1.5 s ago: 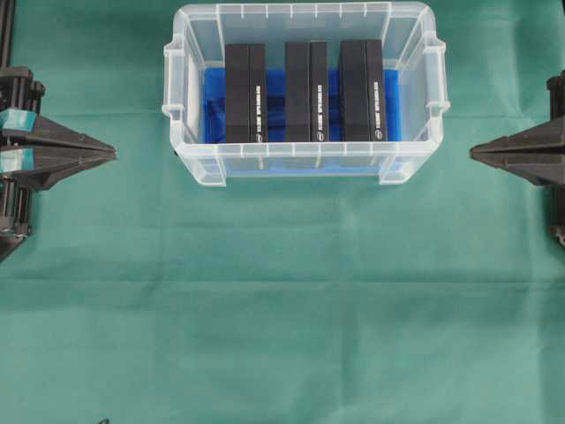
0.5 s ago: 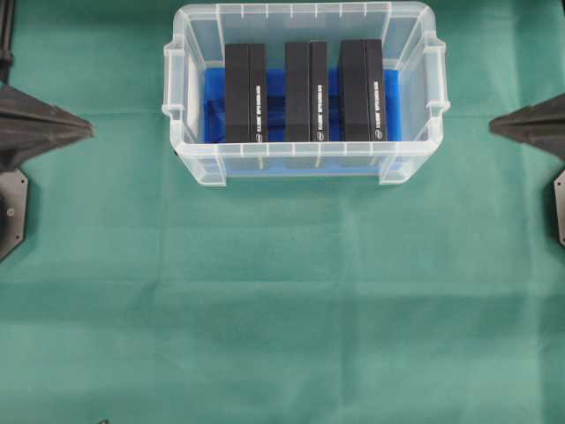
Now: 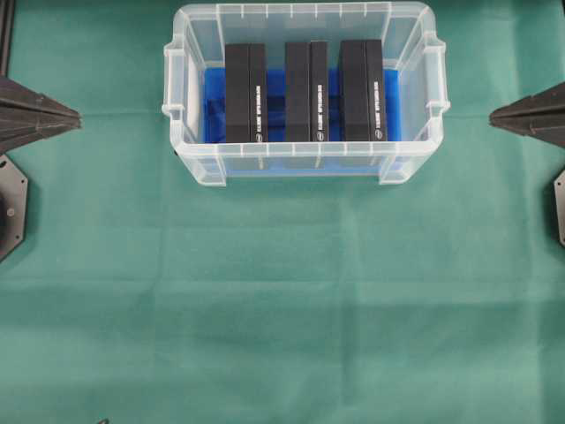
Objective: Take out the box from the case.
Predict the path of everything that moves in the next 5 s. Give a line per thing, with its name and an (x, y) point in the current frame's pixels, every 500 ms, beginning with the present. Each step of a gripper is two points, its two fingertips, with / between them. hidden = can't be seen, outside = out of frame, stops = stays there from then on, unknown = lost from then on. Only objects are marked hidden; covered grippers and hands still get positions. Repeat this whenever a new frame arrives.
robot's left gripper: (67, 116)/(67, 118) (52, 140)/(52, 141) (22, 158)/(22, 159) (21, 159)/(22, 160) (18, 157)/(18, 157) (10, 156)/(11, 156) (11, 117)/(12, 117) (6, 58)/(7, 58) outside/(33, 57) outside/(45, 58) outside/(45, 58)
robot's right gripper: (494, 126)/(493, 122) (511, 147)/(510, 144) (558, 154)/(559, 151) (563, 150)/(563, 148) (562, 143)/(563, 142) outside outside (556, 35)/(559, 35) (559, 35)/(563, 35) (524, 31)/outside (524, 29)/outside

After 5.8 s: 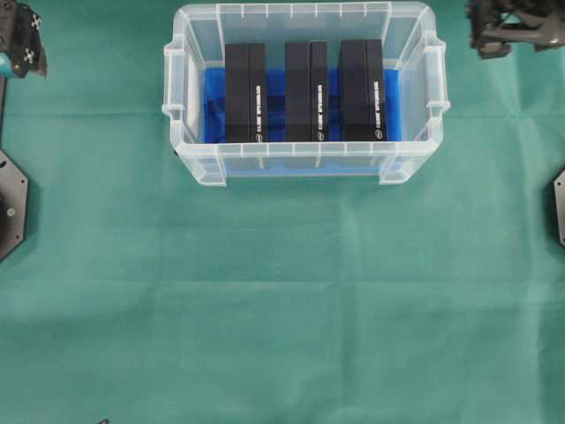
robot's right gripper: (476, 40)/(547, 43) (399, 46)/(469, 49) (332, 53)/(400, 57) (276, 54)/(344, 58) (271, 61)/(339, 64) (271, 61)/(339, 64) (271, 62)/(339, 65) (270, 67)/(337, 69) (269, 75)/(334, 76) (274, 81)/(337, 81) (274, 83)/(335, 83)

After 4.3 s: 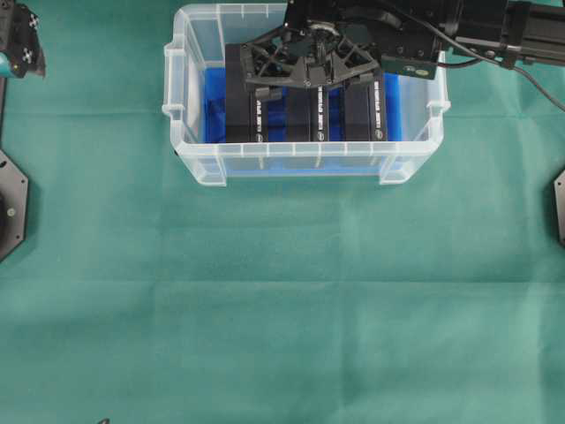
black rectangular box: (306, 99) (306, 99) (306, 99) (306, 99) (307, 99) (310, 99) (307, 90) (311, 78) (317, 66) stops
robot's right gripper: (272, 82)/(336, 81) (274, 80)/(335, 81) (271, 88)/(331, 88) (274, 93)/(332, 92) (282, 91)/(324, 91) (287, 90)/(330, 90) (282, 73)/(328, 74) (284, 43)/(336, 45) (287, 28)/(342, 30) (287, 24)/(343, 27) (287, 23)/(343, 26)

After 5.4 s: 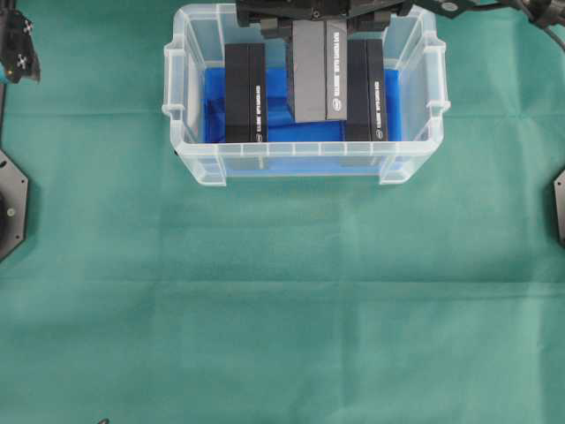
black rectangular box: (318, 63) (318, 63) (313, 100) (312, 173) (315, 227) (318, 257) (321, 273) (315, 284) (312, 291) (315, 293) (318, 294)
robot's right gripper: (288, 23)/(343, 26) (287, 22)/(343, 26) (282, 54)/(339, 56) (276, 136)/(335, 134) (283, 214)/(343, 213) (289, 252)/(350, 251) (290, 250)/(350, 249) (288, 261)/(343, 259) (289, 283)/(336, 282) (299, 278)/(344, 277) (297, 280)/(341, 278)

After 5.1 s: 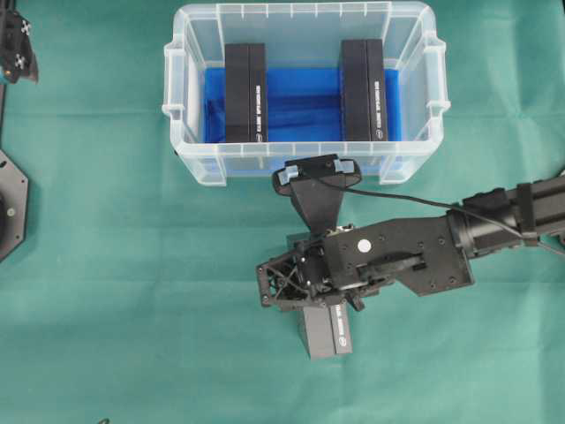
robot's left gripper: outside/(39, 65) outside/(36, 65) outside/(36, 65) outside/(35, 65) outside/(36, 65) outside/(26, 70) outside/(25, 70) outside/(27, 69) outside/(33, 66) stops
robot's right gripper: (296, 279)/(340, 278) (286, 276)/(349, 274) (281, 274)/(344, 273) (281, 260)/(352, 260) (272, 250)/(347, 249) (325, 253)/(401, 249) (422, 253)/(499, 254) (508, 238)/outside (509, 154)/outside (509, 69)/outside (500, 54)/outside

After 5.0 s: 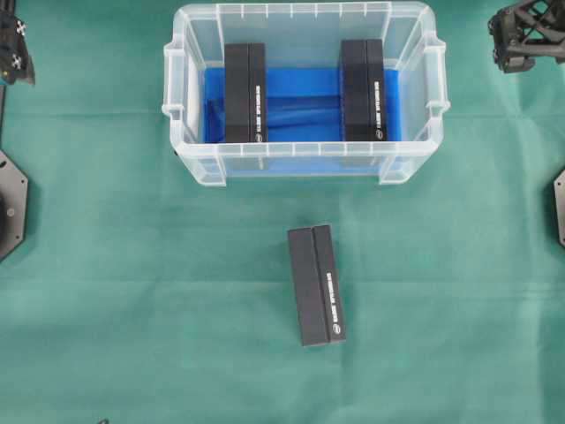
robot's left gripper: outside/(35, 67) outside/(36, 67) (4, 65)/(71, 65) (83, 52)/(153, 53) (173, 50)/(244, 54) (208, 50)/(278, 55) (208, 51)/(279, 55) (209, 51)/(279, 55) (208, 51)/(279, 55) (211, 58)/(279, 62) (213, 80)/(277, 83)

